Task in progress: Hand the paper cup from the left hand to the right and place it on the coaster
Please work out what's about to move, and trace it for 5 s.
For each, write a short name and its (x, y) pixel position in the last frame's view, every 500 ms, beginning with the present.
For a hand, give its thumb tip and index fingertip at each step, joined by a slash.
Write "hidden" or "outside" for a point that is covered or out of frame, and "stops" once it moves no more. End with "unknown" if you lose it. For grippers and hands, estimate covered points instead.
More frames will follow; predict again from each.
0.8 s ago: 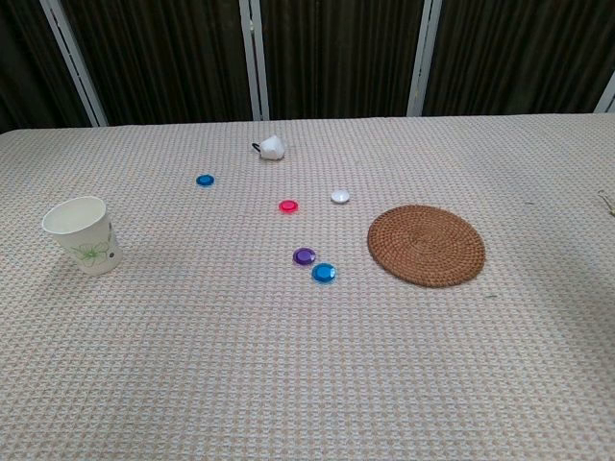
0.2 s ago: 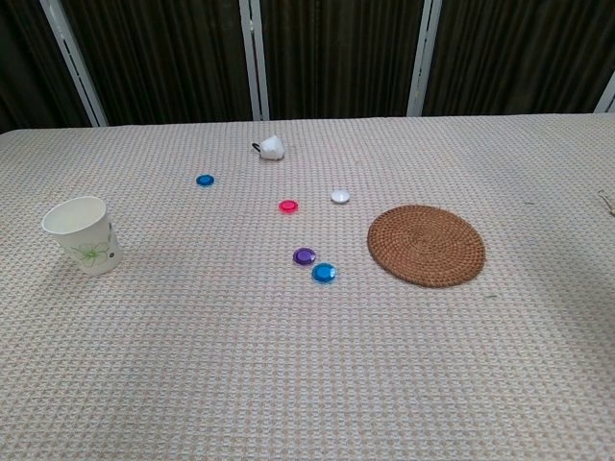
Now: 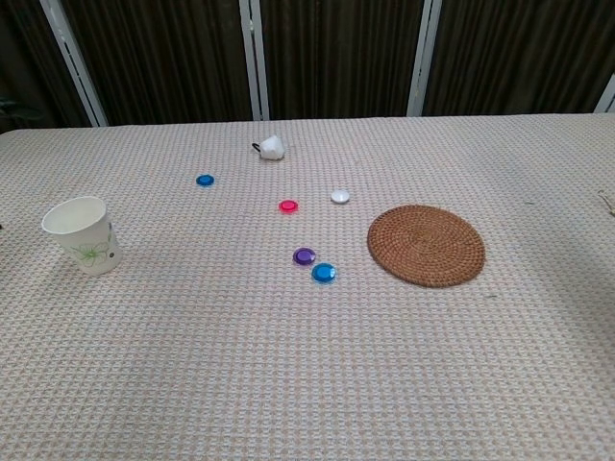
white paper cup with green flower print: (85, 235) (85, 237) (104, 227) (176, 227) (264, 268) (282, 278) (283, 279) (283, 279) (283, 279) (282, 278) (288, 261)
left robot hand: (1, 227)/(42, 115) (45, 240)/(77, 169) (90, 240)/(115, 192) (159, 243)/(187, 192) (244, 285)/(280, 235) (255, 279)/(323, 183) (97, 184)/(128, 58) outside outside outside outside
right robot hand: outside outside outside outside outside outside outside outside (364, 294)/(261, 193) (296, 305)/(213, 228) (288, 277)/(247, 238)

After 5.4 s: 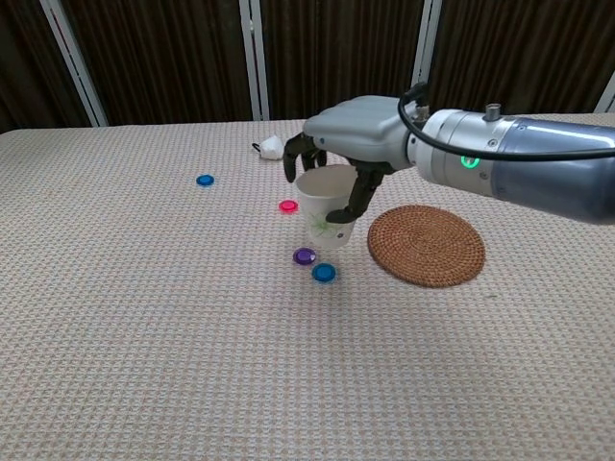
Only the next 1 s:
white paper cup with green flower print: (328, 206) (420, 201) (440, 208)
right robot hand: (328, 219)/(290, 181) (419, 212)/(386, 178) (445, 225)/(393, 163)

